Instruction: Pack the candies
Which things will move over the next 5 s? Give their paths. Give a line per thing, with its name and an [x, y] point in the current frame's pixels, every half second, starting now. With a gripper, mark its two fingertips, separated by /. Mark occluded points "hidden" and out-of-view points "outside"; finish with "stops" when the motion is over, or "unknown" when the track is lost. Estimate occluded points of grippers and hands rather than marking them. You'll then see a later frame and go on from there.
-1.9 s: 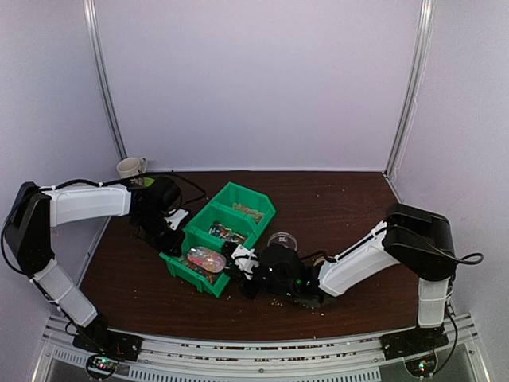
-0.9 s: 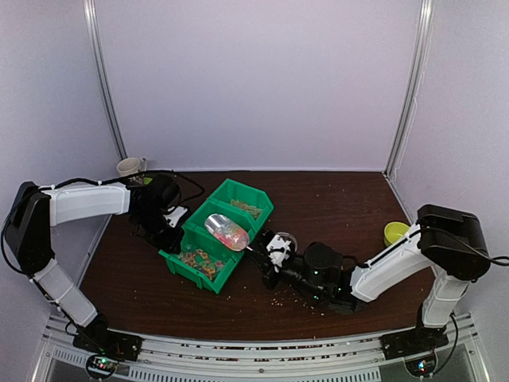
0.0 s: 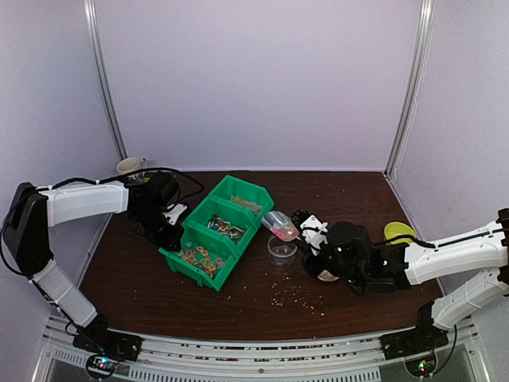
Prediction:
green three-compartment bin: [218, 232] [217, 233] [216, 233] [216, 233] [216, 233] [216, 233] [216, 233] [216, 232] [222, 218] [223, 214] [212, 224]
metal scoop: [286, 230] [296, 237] [302, 242] [300, 245] [298, 245] [299, 243] [298, 240] [300, 238] [295, 215] [284, 202] [256, 220]
robot's left gripper: [177, 248]/[179, 249] [175, 249]/[178, 249] [175, 249]/[177, 250] [174, 249]/[177, 250] [174, 249]/[177, 250] [174, 249]/[177, 250] [174, 249]/[177, 250] [175, 249]/[177, 250] [184, 246]/[186, 246] [194, 244]/[195, 243] [178, 249]/[180, 249]
robot's right gripper: [297, 242]/[299, 240] [309, 249]/[310, 247] [312, 251]/[314, 249] [314, 252]/[316, 250] [312, 252]/[314, 250] [313, 249]/[315, 247] [313, 244]/[314, 242] [313, 245]/[314, 243] [304, 222]/[306, 220] [302, 216]/[304, 213] [271, 225]/[272, 222]

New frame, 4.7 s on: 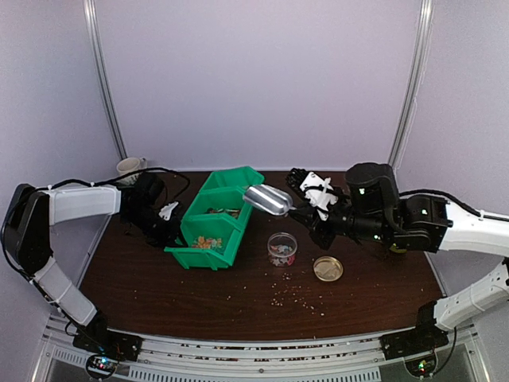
green three-compartment bin: [219, 220] [210, 226] [211, 229] [214, 231] [217, 233] [217, 235] [216, 236] [216, 235] [214, 234] stops
metal scoop: [276, 204] [247, 235] [229, 254] [214, 256] [205, 258] [201, 259] [198, 254] [197, 252] [200, 254] [204, 252] [213, 249]
robot's left gripper: [184, 247]/[187, 247] [178, 249]/[180, 249] [177, 250]/[179, 250] [178, 249]/[180, 250] [180, 250]/[182, 250] [178, 250]/[180, 251] [175, 249]/[178, 250] [176, 250]/[178, 251] [174, 250]/[177, 250] stops
robot's right gripper: [291, 214]/[293, 211] [260, 245]/[261, 243] [247, 250]/[248, 247] [238, 252]/[239, 249] [233, 257]/[233, 254] [224, 264]/[224, 261] [216, 258]/[217, 256] [208, 257]/[209, 256] [211, 263]/[212, 261] [215, 261]/[216, 259] [222, 262]/[223, 260]

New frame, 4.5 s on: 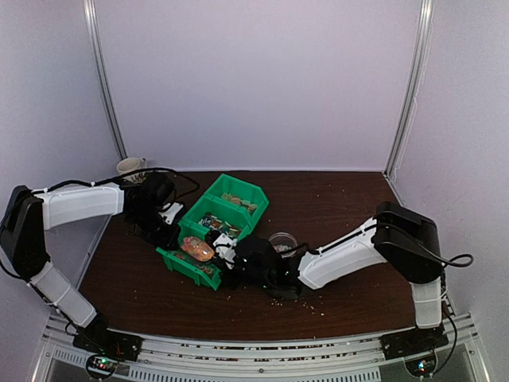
metal scoop: [204, 251] [213, 249] [222, 247] [233, 241] [250, 230] [270, 224] [289, 224] [297, 234] [302, 243] [303, 244] [305, 247]
robot's right gripper: [215, 260]/[217, 259] [223, 262]/[224, 260] [231, 260]/[232, 258] [245, 250]/[247, 248] [260, 241]/[262, 240] [284, 236]/[286, 234] [298, 235]/[300, 234] [308, 249]/[310, 248] [312, 254]/[314, 252] [313, 253]/[315, 251] [316, 256]/[317, 254]

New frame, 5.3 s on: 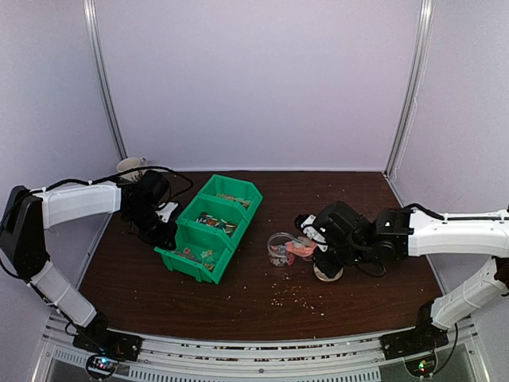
green three-compartment bin: [211, 228] [211, 228] [211, 227] [211, 226] [211, 226] [213, 231] [222, 234] stops
metal scoop: [305, 247] [307, 245] [305, 244] [300, 242] [280, 233] [271, 223] [276, 218] [277, 217] [278, 216] stops
robot's left gripper: [172, 247]/[174, 247] [172, 247]/[174, 247] [172, 245]/[174, 245] [172, 244]/[174, 245] [172, 244]/[174, 245] [173, 250]/[175, 250] [186, 252]/[188, 253] [188, 253]/[191, 254] [186, 248]/[194, 250] [185, 228]/[194, 230] [191, 213]/[202, 215]
robot's right gripper: [316, 255]/[318, 253] [319, 252]/[321, 250] [319, 251]/[321, 248] [314, 246]/[315, 244] [293, 239]/[294, 237] [285, 227]/[287, 225] [292, 228]/[294, 226] [293, 226]/[294, 224] stops

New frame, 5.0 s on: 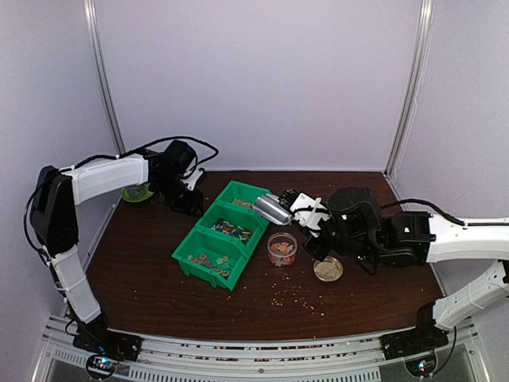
green three-compartment bin: [225, 235] [225, 235] [225, 235] [225, 235] [224, 235] [215, 239] [204, 257] [211, 247] [213, 240] [202, 257] [200, 254]
metal scoop: [279, 213] [281, 214] [282, 214] [282, 214] [281, 216] [281, 216] [269, 215] [273, 206] [271, 208] [254, 227] [240, 254]
robot's left gripper: [191, 213]/[202, 215] [197, 214]/[208, 216] [200, 222]/[208, 224] [203, 225]/[209, 227] [206, 227]/[208, 227] [198, 231]/[200, 232] [186, 249]/[189, 249] [196, 242]/[198, 242] [197, 239]/[199, 238] [185, 251]/[187, 251] [184, 244]/[186, 245]
robot's right gripper: [294, 223]/[296, 220] [296, 225]/[298, 222] [296, 225]/[298, 222] [296, 225]/[298, 223] [295, 226]/[297, 224] [296, 226]/[297, 223] [283, 224]/[285, 221] [293, 213]/[295, 210] [288, 220]/[289, 218] [268, 232]/[269, 229] [259, 255]/[260, 252]

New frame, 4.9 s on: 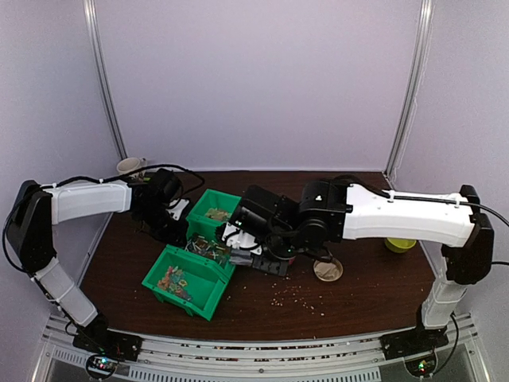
green three-compartment bin: [200, 254] [200, 255] [200, 253] [202, 254] [203, 259] [204, 266] [204, 266] [205, 262] stops
metal scoop: [243, 254] [227, 255] [224, 255] [221, 255] [215, 258] [212, 261] [211, 259] [215, 256] [220, 255] stops
robot's left gripper: [183, 244]/[186, 244] [184, 243]/[186, 244] [184, 239]/[186, 240] [187, 241]/[189, 242] [190, 242]/[192, 243] [192, 251]/[194, 252] [189, 252]/[192, 253] [189, 248]/[191, 249] stops
robot's right gripper: [260, 254]/[261, 251] [258, 256]/[258, 253] [257, 253]/[257, 250] [253, 251]/[253, 248] [240, 252]/[240, 249] [236, 262]/[237, 260] [226, 263]/[227, 261] [227, 262]/[229, 261] [226, 263]/[228, 262] [229, 263]/[230, 261] [233, 263]/[235, 261]

